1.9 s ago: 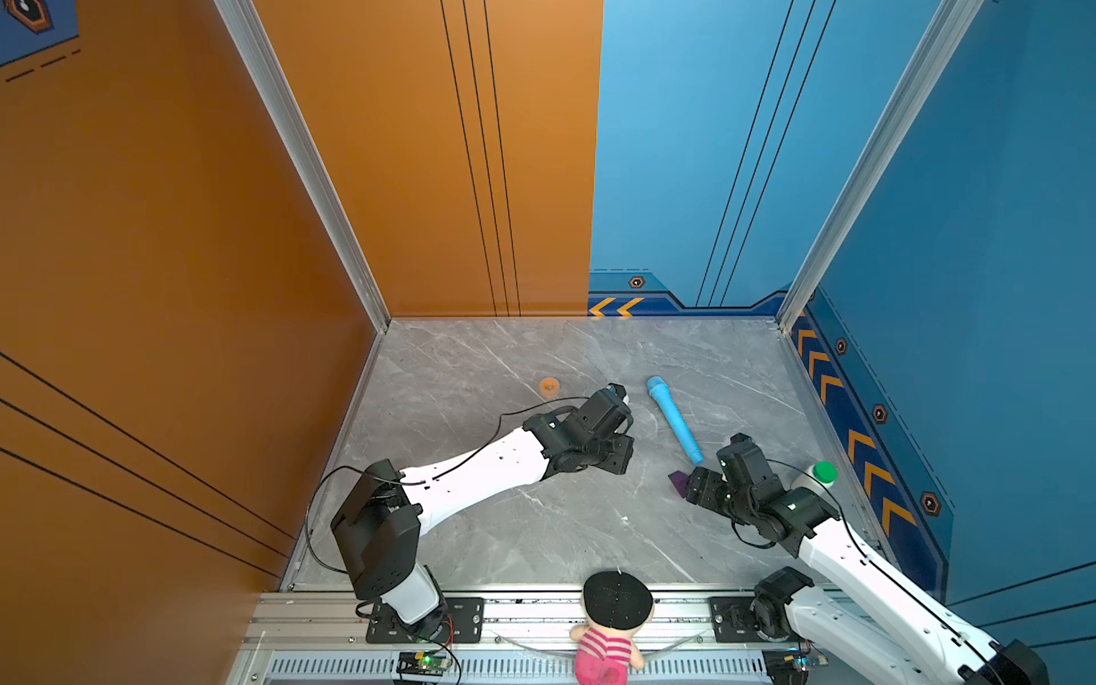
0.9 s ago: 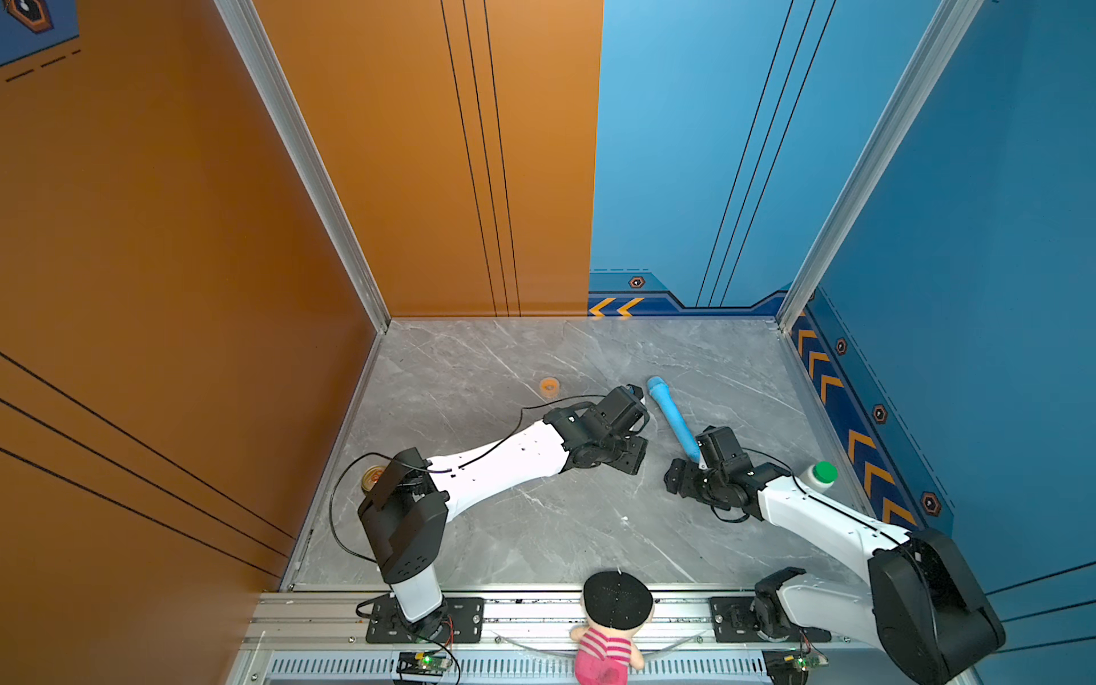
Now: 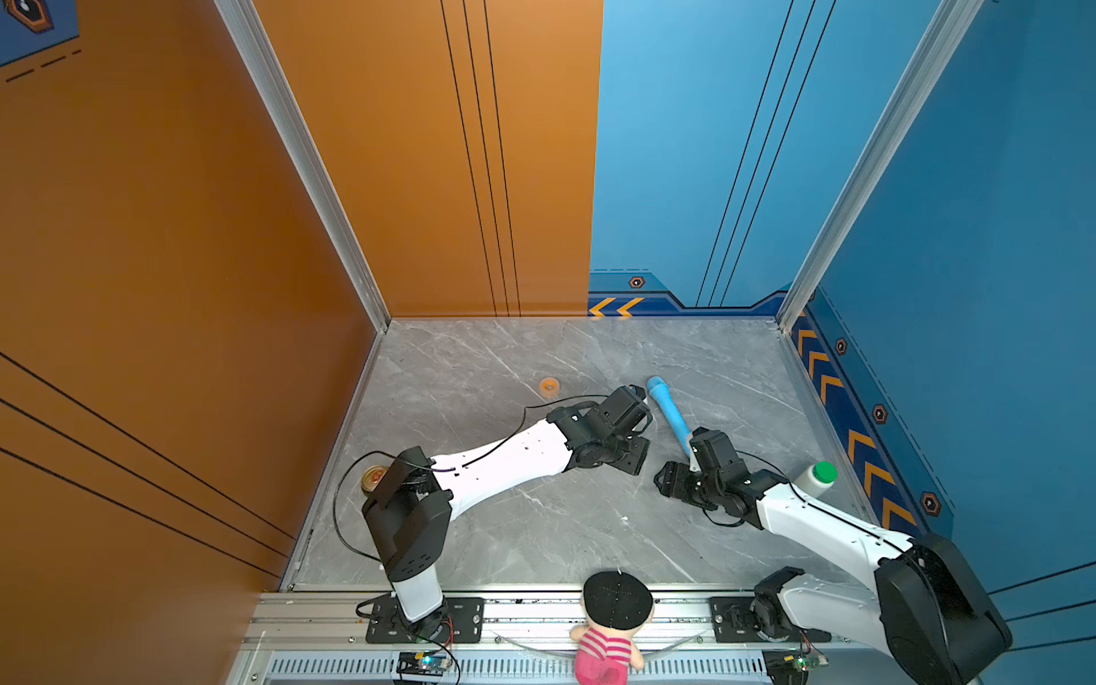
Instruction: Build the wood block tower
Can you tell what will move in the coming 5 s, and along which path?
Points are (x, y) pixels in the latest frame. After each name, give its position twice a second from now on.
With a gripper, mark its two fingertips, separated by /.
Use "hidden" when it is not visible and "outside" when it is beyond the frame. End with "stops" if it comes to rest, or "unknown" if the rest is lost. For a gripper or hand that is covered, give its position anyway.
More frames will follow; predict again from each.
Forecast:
robot's left gripper: (621, 447)/(645, 458) (621, 448)/(645, 458) (635, 444)/(657, 459) (654, 465)/(672, 488) (661, 471)/(677, 495) stops
robot's right gripper: (655, 480)/(682, 489) (649, 482)/(672, 489) (688, 467)/(696, 470) (707, 466)/(711, 468) (715, 461)/(719, 463) (730, 458)/(733, 460) stops

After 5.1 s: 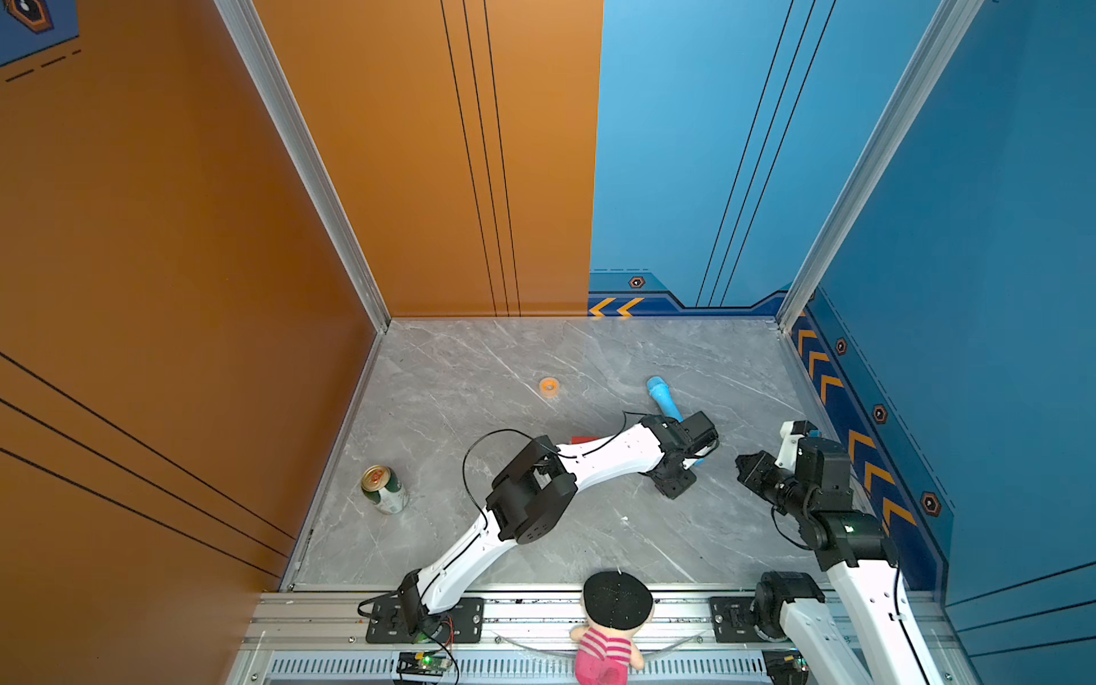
robot's left gripper: (666, 477)/(677, 489) (665, 476)/(677, 489) (664, 475)/(676, 488) (664, 475)/(676, 488) (663, 474)/(676, 488) (662, 473)/(675, 486) (663, 473)/(675, 485) (665, 472)/(675, 482) (660, 428)/(670, 439) (603, 424)/(609, 437) (590, 423)/(595, 435)
robot's right gripper: (737, 459)/(740, 461) (738, 460)/(740, 462) (738, 460)/(741, 462) (738, 460)/(741, 462) (739, 460)/(742, 463) (738, 461)/(741, 463) (738, 462)/(741, 464) (738, 462)/(741, 464) (734, 463)/(736, 465) (723, 460)/(726, 462) (713, 459)/(716, 461)

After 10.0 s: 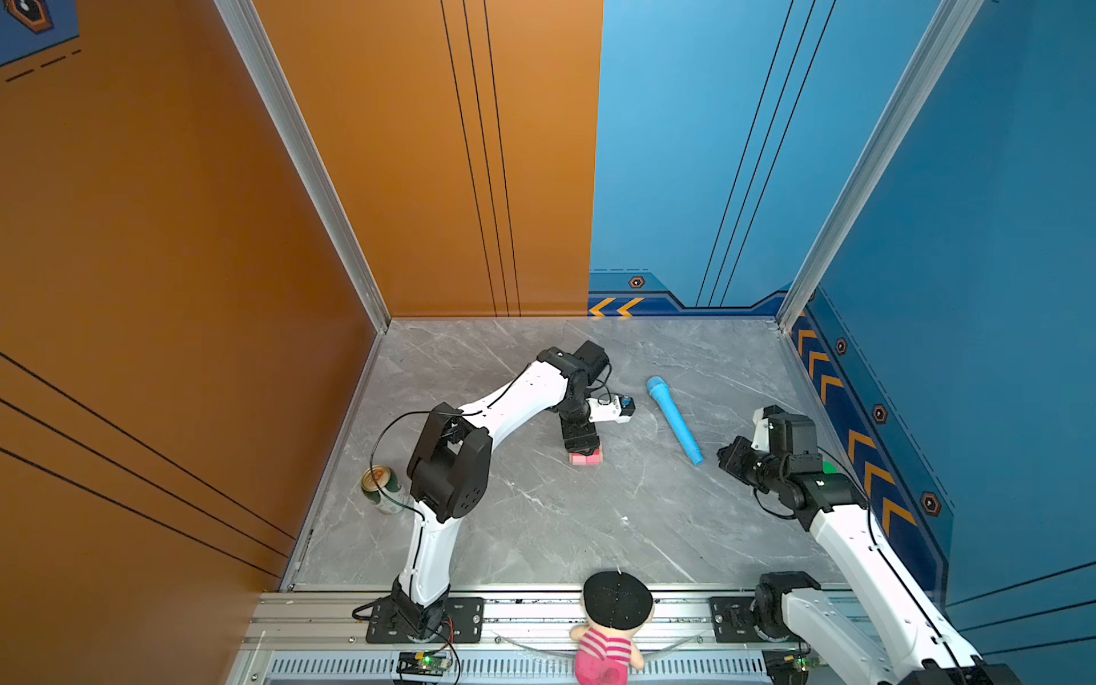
robot's left gripper: (585, 425)/(590, 454) (582, 408)/(591, 439) (575, 414)/(575, 415) (583, 467)/(583, 467) (578, 466)/(579, 466) (582, 462)/(582, 462) (584, 459)/(584, 459) stops

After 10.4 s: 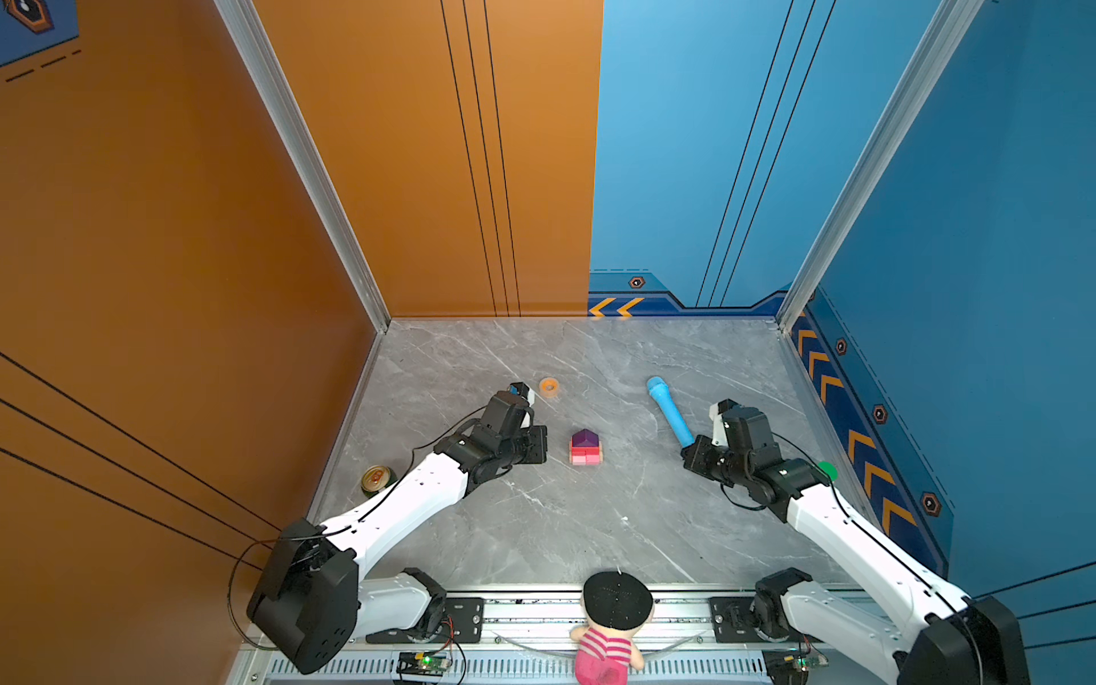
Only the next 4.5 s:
robot's left gripper: (544, 441)/(544, 441) (549, 444)/(549, 444) (556, 450)/(556, 450) (557, 453)/(557, 453) (556, 453)/(556, 453) (525, 425)/(544, 425) (454, 410)/(498, 405) (427, 414)/(470, 413) (435, 413)/(475, 415) (436, 413)/(476, 414)
robot's right gripper: (682, 452)/(683, 453) (651, 445)/(652, 445) (633, 440)/(633, 440) (619, 446)/(619, 446) (615, 447)/(616, 447) (644, 419)/(644, 419) (702, 389)/(737, 402) (723, 400)/(765, 411) (713, 416)/(755, 421) (709, 411)/(750, 415)

